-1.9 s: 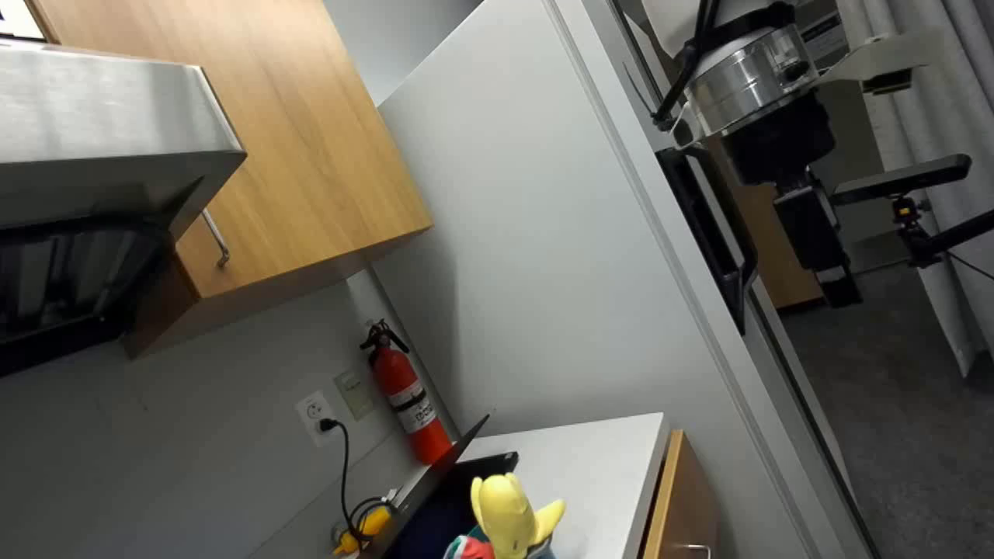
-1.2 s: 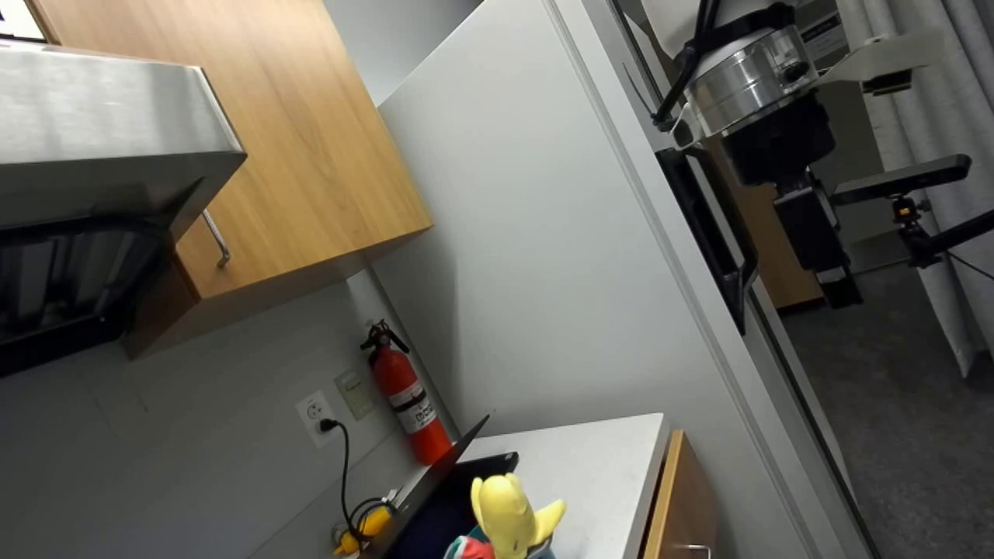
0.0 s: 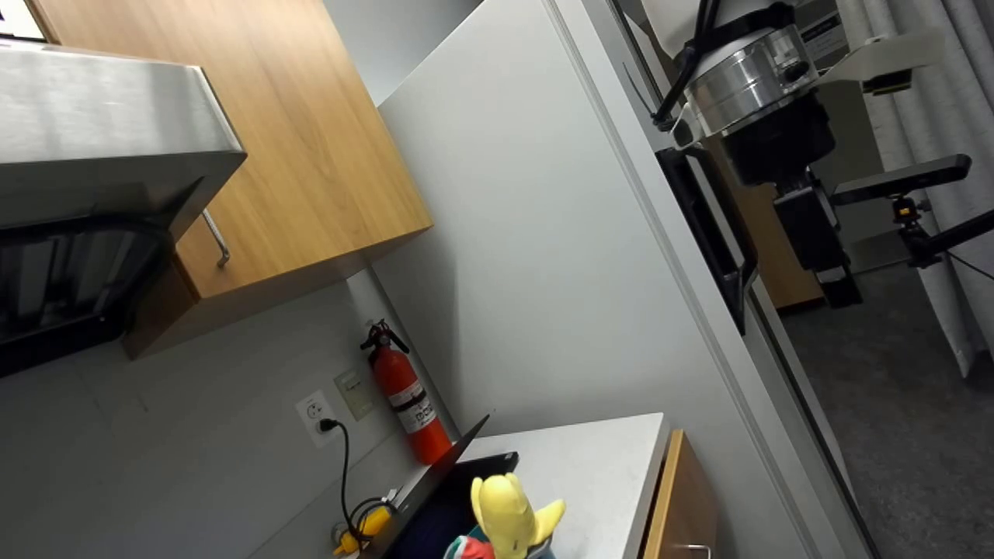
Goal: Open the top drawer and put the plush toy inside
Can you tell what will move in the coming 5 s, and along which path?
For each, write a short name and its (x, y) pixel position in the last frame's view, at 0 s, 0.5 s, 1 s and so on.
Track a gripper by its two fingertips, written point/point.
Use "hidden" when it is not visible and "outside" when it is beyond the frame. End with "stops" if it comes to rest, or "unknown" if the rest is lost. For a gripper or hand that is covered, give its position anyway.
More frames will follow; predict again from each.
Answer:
gripper: (835, 265)/(843, 300) (835, 265)/(843, 300) (835, 265)/(843, 301) (808, 273)/(809, 311) (809, 274)/(810, 313) (768, 307)/(761, 348) (760, 340)/(749, 384) (741, 381)/(720, 424) (733, 463)/(722, 480) (722, 503)/(722, 504) (718, 518)/(718, 518)

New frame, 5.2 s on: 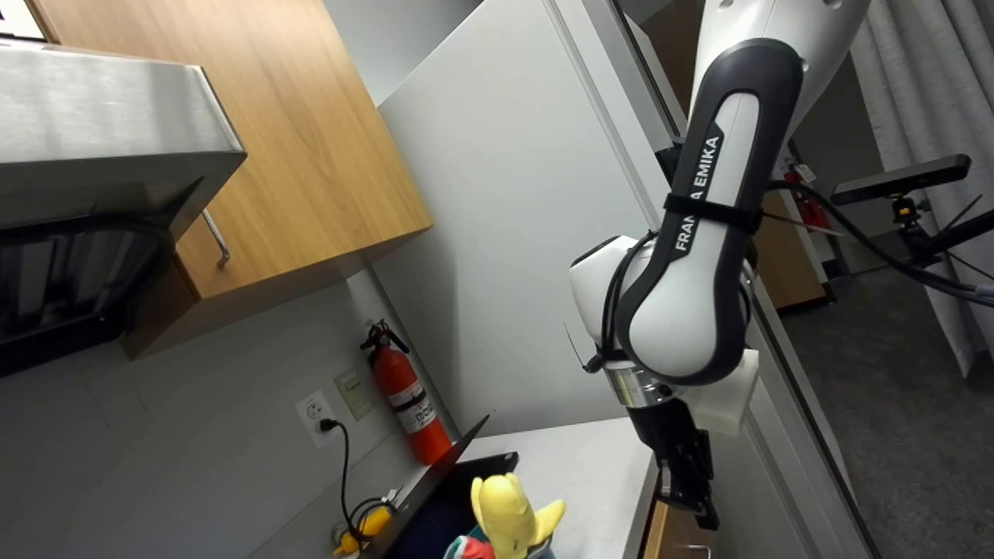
gripper: (710, 523)/(710, 523) (701, 537)/(701, 537) (697, 550)/(696, 551) outside outside outside (717, 544)/(717, 545) (739, 530)/(739, 530) (703, 486)/(702, 486) (666, 459)/(665, 459) (666, 467)/(666, 467)

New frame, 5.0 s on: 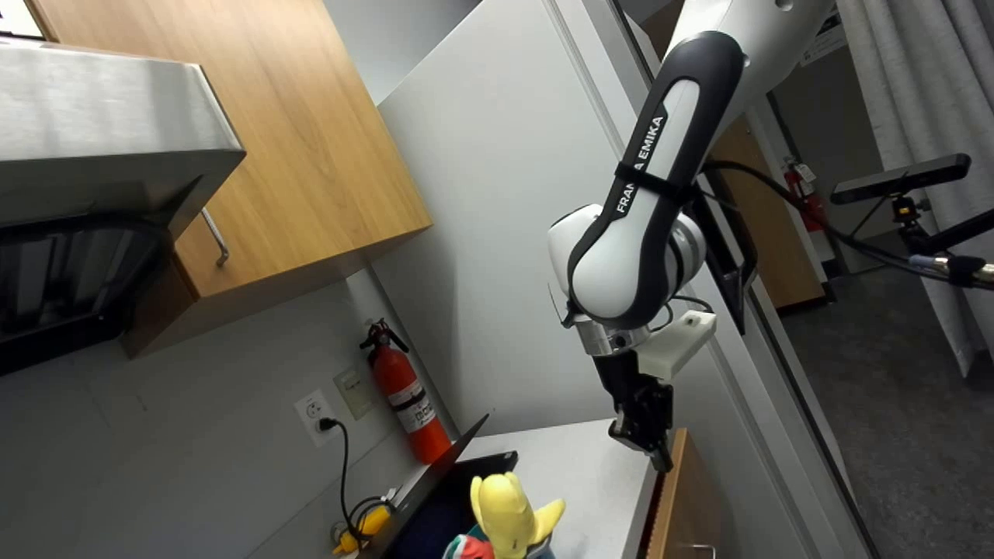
wooden-fronted drawer: (683, 505) (683, 505) (683, 505) (683, 505) (684, 505) (686, 505) (693, 505) (701, 505) (709, 505) stops
gripper: (666, 467)/(666, 467) (663, 480)/(663, 480) (668, 492)/(668, 493) (671, 499)/(671, 500) (669, 498)/(669, 499) (671, 499)/(671, 500) (695, 496)/(695, 497) (741, 493)/(741, 494) (769, 479)/(769, 479) (737, 447)/(737, 448) (717, 458)/(717, 458)

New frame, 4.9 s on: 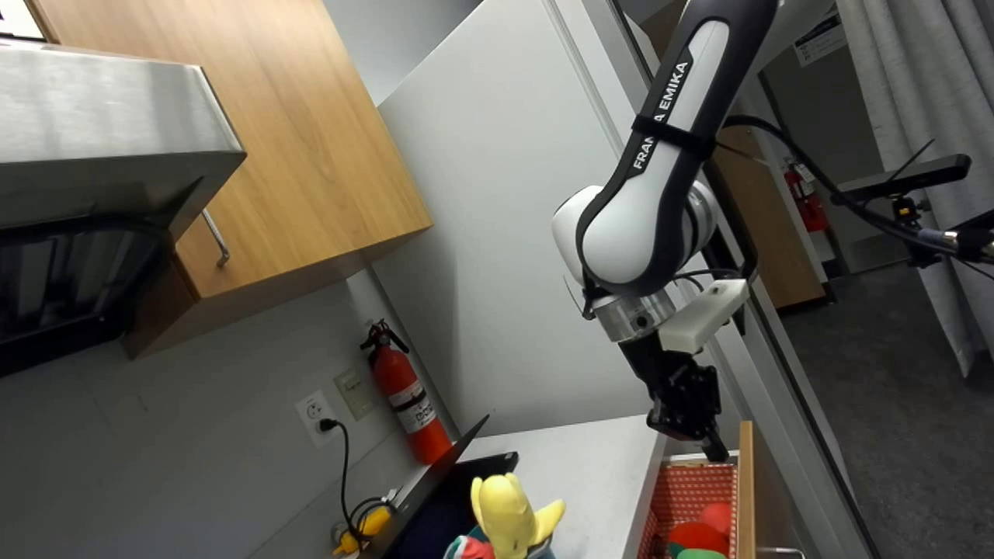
wooden-fronted drawer: (716, 505) (716, 505) (716, 505) (716, 505) (716, 505) (728, 505) (758, 505) (791, 505) stops
gripper: (721, 456)/(720, 456) (702, 477)/(702, 477) (715, 503)/(715, 504) (729, 520)/(729, 521) (731, 526)/(731, 526) (754, 529)/(753, 530) (839, 532)/(839, 533) (914, 534)/(914, 535) (905, 530)/(905, 531) (779, 463)/(779, 464) (664, 426)/(664, 426)

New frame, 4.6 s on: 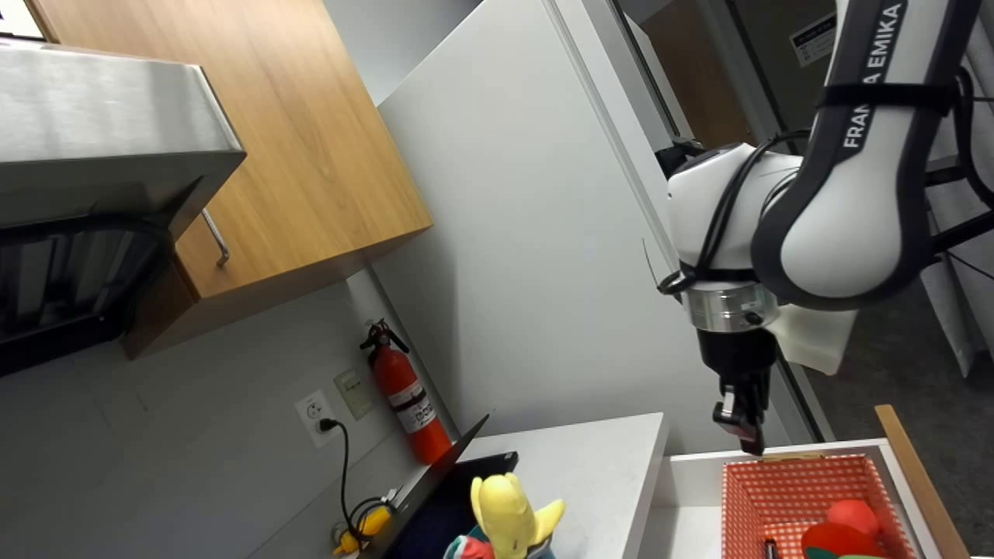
yellow plush banana: (511, 523) (511, 523) (511, 523) (511, 523) (511, 523) (511, 523) (511, 523) (511, 523) (506, 516) (496, 484) (534, 457)
gripper: (754, 450)/(753, 450) (646, 426)/(645, 427) (604, 444)/(588, 469) (563, 429)/(532, 475) (534, 435)/(502, 485) (523, 450)/(491, 503) (517, 480)/(488, 535) (508, 503)/(496, 526) (500, 498)/(496, 506) (488, 464)/(483, 473) (526, 437)/(522, 445)

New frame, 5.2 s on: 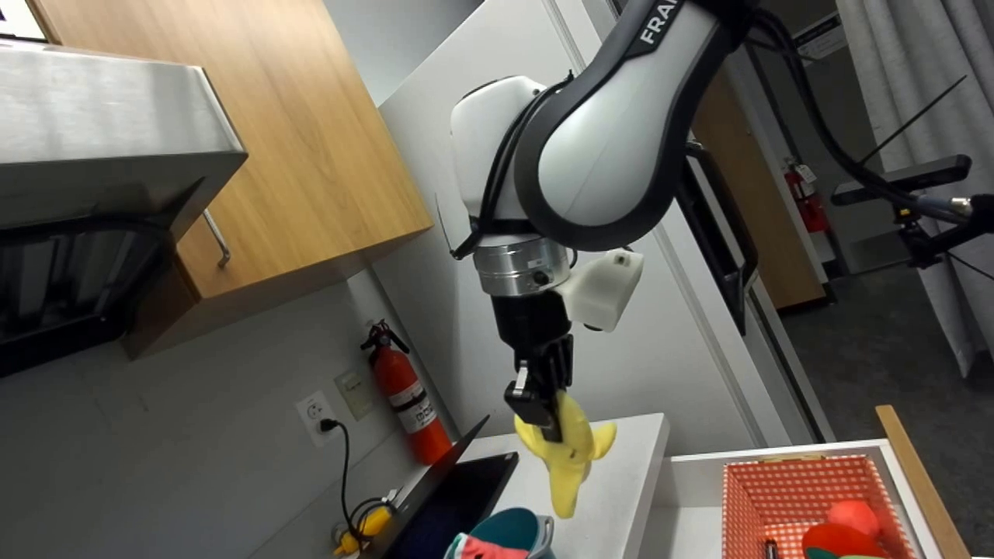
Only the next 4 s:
yellow plush banana: (567, 447) (645, 430) (708, 421) (755, 464) (785, 518) (783, 522) stops
gripper: (559, 428)/(555, 436) (639, 404)/(636, 411) (701, 406)/(698, 414) (727, 396)/(720, 417) (732, 364)/(712, 410) (727, 356)/(705, 403) (712, 337)/(688, 380) (700, 313)/(674, 354) (705, 308)/(678, 347)

